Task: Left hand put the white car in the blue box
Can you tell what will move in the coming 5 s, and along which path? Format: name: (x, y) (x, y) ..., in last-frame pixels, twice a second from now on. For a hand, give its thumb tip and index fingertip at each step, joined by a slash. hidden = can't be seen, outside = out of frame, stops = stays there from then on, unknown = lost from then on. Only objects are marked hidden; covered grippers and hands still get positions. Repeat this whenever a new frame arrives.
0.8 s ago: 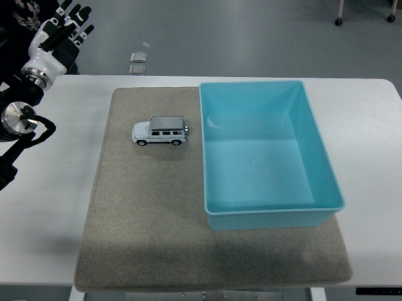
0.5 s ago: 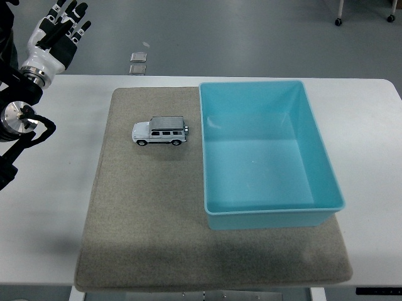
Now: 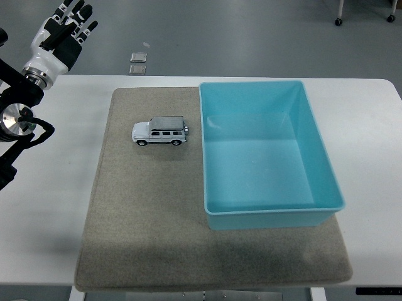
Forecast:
left robot hand: (90, 7)/(70, 0) (89, 11)/(71, 1) (93, 6)/(70, 0) (100, 5)/(73, 0) (136, 70)/(129, 29) (154, 101)/(160, 48) (146, 141)/(166, 92) (158, 149)/(178, 104) (165, 149)/(183, 115) (167, 147)/(181, 120) (166, 145)/(179, 121)

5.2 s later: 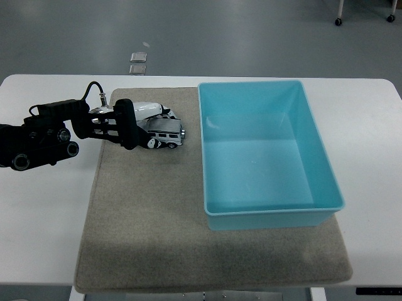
white toy car: (157, 132) (156, 103) (171, 71) (239, 101) (265, 143) (262, 163) (259, 165) stops
left robot hand: (166, 145)/(178, 121) (164, 117)/(177, 92) (178, 86)/(193, 58) (243, 117)/(263, 89) (268, 159)/(290, 134) (266, 179)/(291, 155) (263, 163)/(295, 125) (237, 105)/(256, 68) (181, 30)/(170, 17) (125, 12)/(103, 1) (97, 18)/(77, 7)

